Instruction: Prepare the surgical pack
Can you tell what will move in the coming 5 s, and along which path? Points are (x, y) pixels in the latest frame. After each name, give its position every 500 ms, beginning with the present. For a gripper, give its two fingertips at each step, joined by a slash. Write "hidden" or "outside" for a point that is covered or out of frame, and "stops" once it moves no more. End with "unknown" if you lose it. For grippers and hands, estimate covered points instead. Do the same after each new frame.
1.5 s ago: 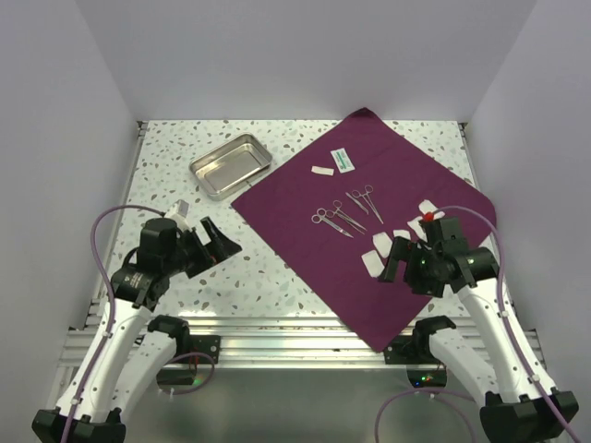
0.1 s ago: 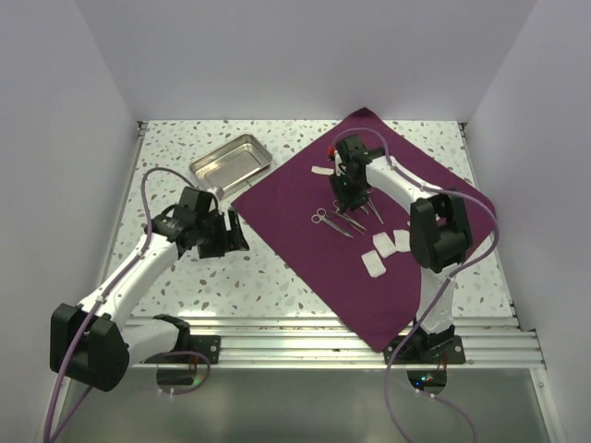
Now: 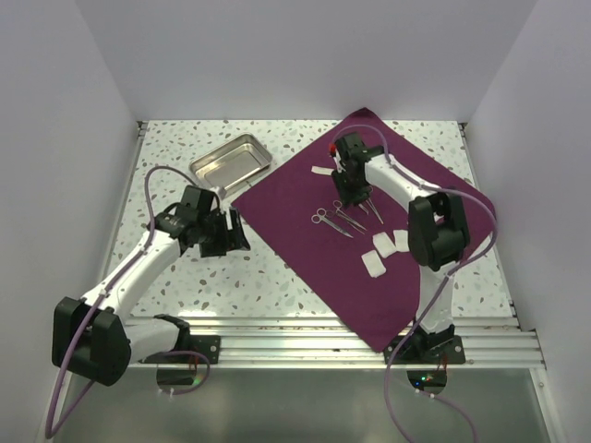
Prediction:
short steel tweezers: (357, 203) (346, 204) (335, 204) (323, 211) (309, 236) (306, 240) (301, 221) hidden hidden hidden (222, 179)
robot's left gripper: (227, 252)/(249, 247) (230, 249)/(251, 245) (237, 242)/(257, 237) (273, 215)/(287, 204) (299, 224)/(310, 217) (303, 224)/(306, 221) (304, 212)/(304, 212) (240, 167)/(240, 167) (232, 159)/(232, 159) (229, 156)/(232, 158) (235, 154)/(253, 155)
robot's right gripper: (346, 207)/(354, 205) (358, 207)/(367, 204) (359, 206)/(359, 206) (316, 226)/(316, 226) (307, 238)/(307, 238) (306, 240)/(306, 240) (302, 242)/(320, 239) (325, 254)/(345, 249) (336, 240)/(356, 239) (329, 217)/(349, 217) (368, 200)/(385, 203)

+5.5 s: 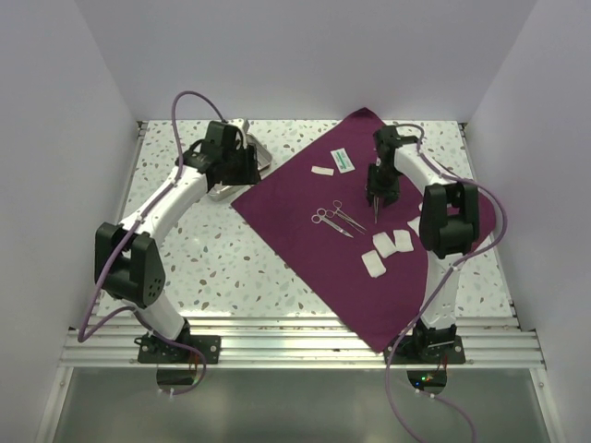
steel ring-handled forceps: (377, 201) (377, 201) (376, 201) (352, 211) (328, 220) (308, 202) hidden hidden (223, 175) hidden hidden
robot's left gripper: (244, 180)/(260, 179) (250, 181)/(264, 180) (259, 187)/(273, 185) (284, 201)/(296, 193) (319, 213)/(329, 205) (321, 204)/(321, 204) (252, 145)/(252, 145) (225, 159)/(225, 159) (222, 160)/(234, 165) (233, 156)/(248, 156) (242, 186)/(257, 185)
robot's right gripper: (371, 205)/(383, 206) (372, 212)/(379, 212) (376, 212)/(376, 212) (361, 210)/(361, 210) (330, 228)/(330, 228) (320, 225)/(334, 226) (336, 231)/(353, 231) (336, 230)/(353, 230) (328, 219)/(345, 218) (338, 218)/(349, 216) (343, 220)/(350, 218)

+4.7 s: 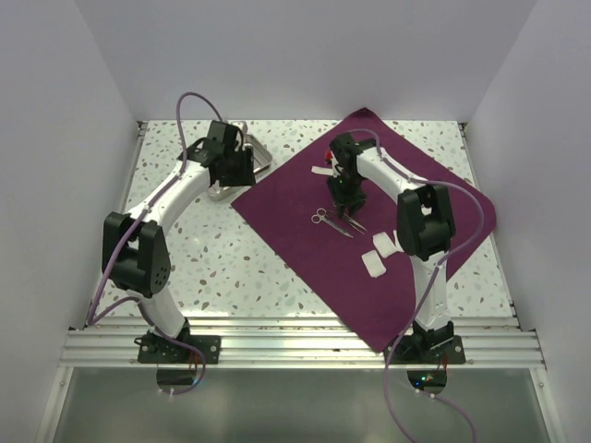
long steel tweezers: (350, 222) (350, 223) (351, 224) (330, 214) (306, 207) (299, 207) (284, 178) hidden hidden hidden (234, 175)
steel ring-handled forceps: (346, 217) (349, 218) (351, 218) (354, 208) (356, 199) stops
robot's left gripper: (240, 183)/(254, 183) (244, 186)/(258, 185) (246, 186)/(260, 185) (278, 190)/(288, 185) (299, 195)/(305, 189) (304, 189)/(305, 189) (293, 165)/(293, 165) (245, 149)/(245, 149) (232, 162)/(232, 162) (229, 158)/(229, 158) (228, 162)/(236, 164)
robot's right gripper: (341, 217)/(349, 215) (345, 223)/(351, 221) (349, 223)/(349, 223) (331, 209)/(331, 209) (302, 204)/(302, 204) (298, 200)/(298, 200) (313, 189)/(325, 192) (340, 201)/(353, 202) (349, 199)/(361, 199) stops

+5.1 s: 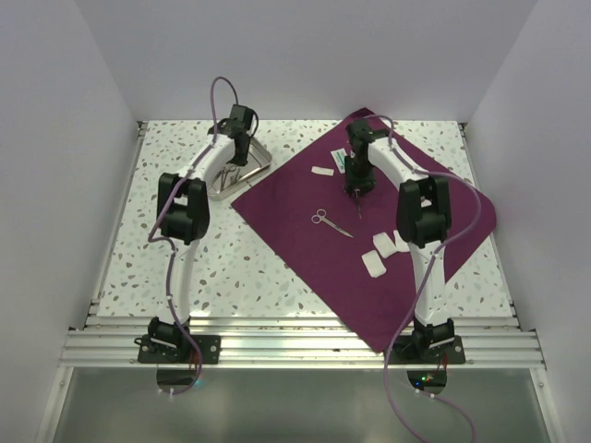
steel ring-handled forceps: (356, 199) (356, 199) (356, 199) (333, 201) (311, 212) (310, 224) (312, 227) (312, 227) (313, 226) (314, 221) (298, 214)
robot's left gripper: (229, 163)/(237, 164) (235, 160)/(243, 161) (244, 158)/(254, 158) (275, 190)/(284, 184) (290, 194)/(298, 187) (286, 199)/(295, 193) (271, 194)/(283, 189) (252, 198)/(266, 194) (250, 198)/(264, 194) (250, 197)/(264, 192) (269, 207)/(281, 199)
robot's right gripper: (352, 195)/(361, 195) (351, 199)/(359, 199) (355, 199)/(357, 199) (338, 200)/(340, 200) (307, 209)/(308, 209) (304, 210)/(304, 210) (306, 215)/(316, 215) (306, 230)/(316, 232) (309, 233)/(314, 234) (316, 229)/(316, 229) (299, 220)/(300, 220)

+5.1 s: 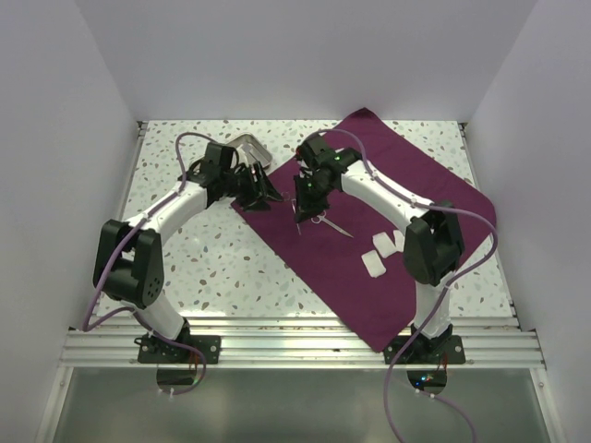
steel ring-handled forceps: (295, 212) (285, 206) hidden hidden (228, 174) (227, 174) (227, 174) (227, 174) hidden hidden hidden
steel scissors: (331, 222) (331, 222) (331, 222) (331, 222) (331, 222) (331, 222) (331, 222) (328, 223) (320, 225) (312, 227) (302, 225)
robot's left gripper: (270, 207)/(282, 199) (279, 203)/(282, 201) (263, 142)/(263, 142) (232, 153)/(232, 153) (225, 158)/(232, 161) (230, 157)/(244, 160) (236, 144)/(251, 145) (240, 153)/(255, 153) (254, 171)/(268, 168) (272, 213)/(283, 205) (279, 218)/(290, 208)
robot's right gripper: (298, 220)/(298, 220) (286, 221)/(287, 221) (299, 200)/(314, 201) (327, 201)/(342, 202) (326, 204)/(342, 205) (338, 231)/(351, 229) (342, 239)/(353, 236) (346, 237)/(351, 236) (340, 237)/(340, 237) (323, 245)/(323, 245) (310, 243)/(310, 243)

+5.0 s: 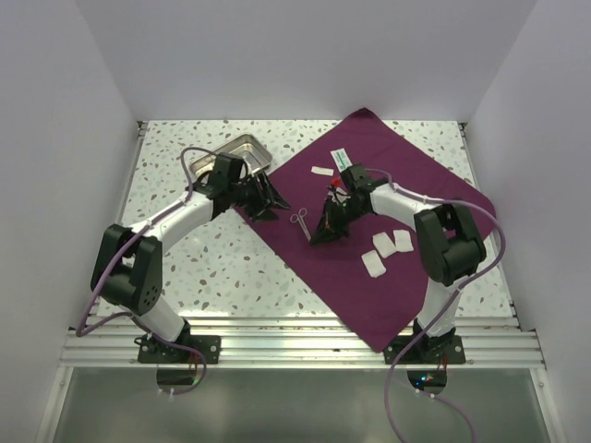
steel scissors: (303, 226) (297, 213) (293, 210) (271, 173) (243, 166) (231, 172) (232, 175) hidden hidden hidden hidden
white gauze pad: (373, 264) (373, 264) (373, 264) (373, 264) (373, 264) (373, 264) (373, 264) (373, 264) (373, 264) (373, 264) (376, 245)
robot's left gripper: (278, 216)/(290, 207) (289, 225)/(300, 215) (296, 220)/(302, 215) (284, 184)/(284, 184) (242, 160)/(242, 160) (228, 176)/(232, 177) (220, 168)/(230, 170) (243, 202)/(256, 199) (264, 216)/(275, 215) (267, 219)/(278, 219) (268, 221)/(279, 221)
robot's right gripper: (310, 243)/(310, 243) (301, 231)/(301, 231) (293, 232)/(293, 232) (298, 198)/(309, 203) (316, 204)/(328, 207) (322, 204)/(334, 206) (368, 237)/(383, 242) (368, 261)/(386, 271) (372, 267)/(383, 274) (375, 269)/(383, 274) (377, 250)/(377, 250)

